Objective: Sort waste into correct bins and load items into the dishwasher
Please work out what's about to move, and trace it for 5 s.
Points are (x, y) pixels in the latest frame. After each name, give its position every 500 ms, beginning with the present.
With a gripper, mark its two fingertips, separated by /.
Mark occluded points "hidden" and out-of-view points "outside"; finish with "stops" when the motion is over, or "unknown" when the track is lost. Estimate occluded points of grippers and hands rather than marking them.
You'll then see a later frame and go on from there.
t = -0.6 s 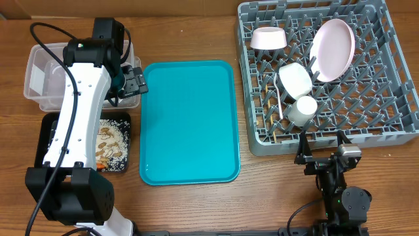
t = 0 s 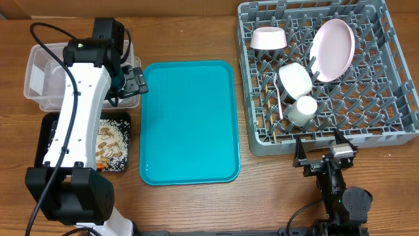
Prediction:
robot's left gripper: (103, 101)/(138, 91) (103, 101)/(138, 91) (103, 101)/(138, 91) (97, 97)/(133, 85) (55, 121)/(100, 102) (68, 176)/(111, 159) (96, 159)/(129, 146) (112, 136)/(140, 130) (115, 141)/(145, 137) (115, 138)/(150, 140) (115, 138)/(150, 140)

